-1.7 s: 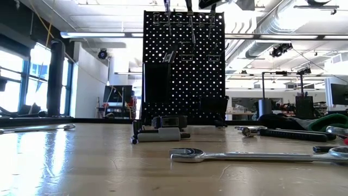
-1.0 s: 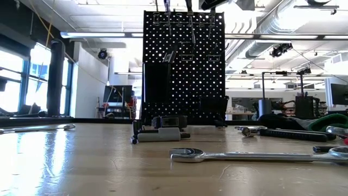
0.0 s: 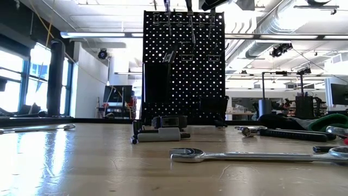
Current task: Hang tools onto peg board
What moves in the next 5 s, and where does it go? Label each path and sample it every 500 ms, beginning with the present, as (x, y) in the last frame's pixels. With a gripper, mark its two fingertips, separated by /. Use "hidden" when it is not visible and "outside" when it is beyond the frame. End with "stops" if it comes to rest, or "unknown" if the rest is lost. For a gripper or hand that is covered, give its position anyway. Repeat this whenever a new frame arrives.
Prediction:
green and black screwdriver: (154, 1) (156, 3) (158, 4) (158, 10) stops
robot's left gripper: outside outside outside (159, 2)/outside outside outside outside outside outside (116, 47)/(117, 39) (127, 68)/(126, 58)
robot's right gripper: (208, 4)/(205, 10) (207, 4)/(204, 10) (207, 4)/(204, 10) (209, 5)/(206, 11) (210, 9)/(207, 13) (210, 14)/(209, 16) (228, 30)/(226, 29) (238, 36)/(235, 35) (244, 41)/(238, 43) (257, 108)/(249, 107) (256, 121)/(248, 120)

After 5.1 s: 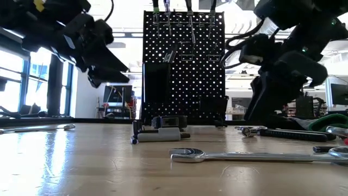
chrome socket: (248, 132) (248, 132) (246, 132) (243, 129) (223, 91) (215, 79) (212, 88) hidden hidden hidden hidden
robot's left gripper: (131, 73)/(129, 62) (144, 91)/(143, 83) (151, 99)/(150, 92) (152, 97)/(152, 90) (152, 98)/(151, 90) (152, 98)/(152, 91) (152, 98)/(152, 91) stops
robot's right gripper: (252, 119)/(247, 119) (252, 116)/(254, 118) (244, 134)/(249, 134) (242, 134)/(244, 133) (220, 90)/(222, 89) (213, 79)/(215, 79) (206, 84)/(208, 84) (206, 86)/(209, 86) (219, 67)/(222, 70) (292, 86)/(297, 91) (332, 121)/(341, 122)

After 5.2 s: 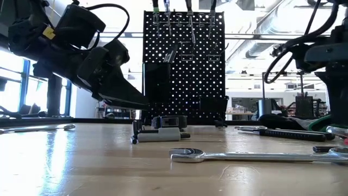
small metal socket: hidden hidden hidden hidden (263, 90) (227, 82) (217, 89) (212, 93) hidden hidden hidden
robot's left gripper: (150, 99)/(150, 93) (151, 99)/(150, 94) (151, 99)/(150, 94) (155, 91)/(154, 85) (156, 88)/(155, 82) (155, 90)/(155, 84) (154, 92)/(154, 86) (154, 92)/(154, 86) (154, 93)/(154, 86) (154, 93)/(154, 86) (155, 91)/(156, 84)
robot's right gripper: (338, 123)/outside (342, 131)/outside (340, 136)/(347, 136) (322, 127)/(329, 129) (251, 82)/(256, 84) (218, 76)/(222, 76) (210, 87)/(214, 87) (206, 91)/(210, 91) (205, 91)/(210, 91) (202, 88)/(207, 89) (200, 73)/(205, 75)

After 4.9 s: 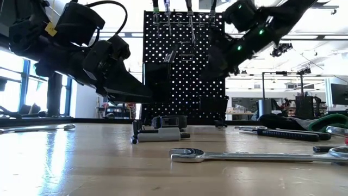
silver combination wrench: (345, 132) (345, 132) (345, 132) (345, 132) (344, 133) (339, 126) (332, 108) (250, 60) (219, 39) (229, 43) (239, 48)
red-handled tool: (346, 141) (346, 141) (346, 141) (346, 141) (344, 141) (338, 140) (333, 139) stops
robot's left gripper: (154, 92)/(154, 85) (164, 81)/(164, 74) (176, 73)/(178, 64) (203, 90)/(206, 81) (211, 90)/(213, 81) (211, 90)/(213, 82) (211, 85)/(213, 76) (194, 74)/(195, 68) (163, 66)/(164, 65) (153, 78)/(155, 77) (152, 80)/(154, 79)
robot's right gripper: (199, 79)/(204, 80) (233, 62)/(233, 68) (320, 81)/(310, 90) outside outside outside outside/(346, 118) (242, 65)/(242, 65) (214, 42)/(215, 42) (230, 50)/(231, 50) (240, 52)/(241, 51)

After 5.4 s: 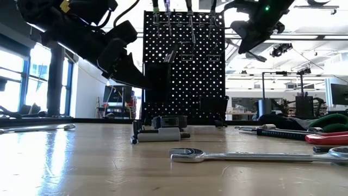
silver combination wrench: (246, 51) (244, 54) (242, 56) (233, 60) (235, 65) (222, 65) (222, 66) (229, 67) (226, 67) (225, 67) (228, 67)
robot's left gripper: (152, 79)/(154, 78) (152, 79)/(154, 78) (153, 79)/(154, 78) (152, 79)/(154, 78) (152, 80)/(154, 78) (152, 80)/(154, 78) (158, 74)/(160, 72) (164, 69)/(165, 64) (175, 72)/(175, 68) (100, 96)/(100, 95) (66, 107)/(67, 107)
robot's right gripper: (241, 53)/(242, 52) (238, 57)/(239, 56) (237, 58)/(238, 58) (233, 60)/(236, 59) (231, 58)/(238, 57) (244, 48)/(249, 50) (259, 36)/(261, 41) (277, 55)/(275, 56) (296, 88)/(295, 85) (283, 82)/(284, 79) (275, 115)/(277, 111)

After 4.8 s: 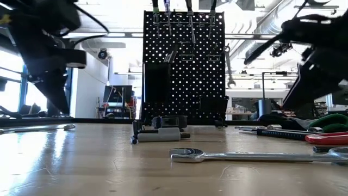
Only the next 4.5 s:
silver combination wrench: (34, 129) (34, 129) (41, 128) (65, 118) (113, 79) (148, 44) (167, 36) (184, 31) (189, 30) (189, 28)
robot's left gripper: (69, 106)/(69, 105) (75, 110)/(76, 110) (79, 123)/(79, 124) (94, 118)/(94, 118) (142, 59)/(142, 59) (158, 17)/(158, 17) (173, 14)/(173, 14) outside outside outside
robot's right gripper: (284, 108)/(285, 104) (261, 113)/(262, 110) (258, 112)/(259, 109) (256, 110)/(258, 108) (223, 82)/(227, 84) (183, 33)/(190, 41) (174, 25)/(180, 34) (176, 29)/(181, 36) (180, 37)/(180, 37) (179, 36)/(180, 36)

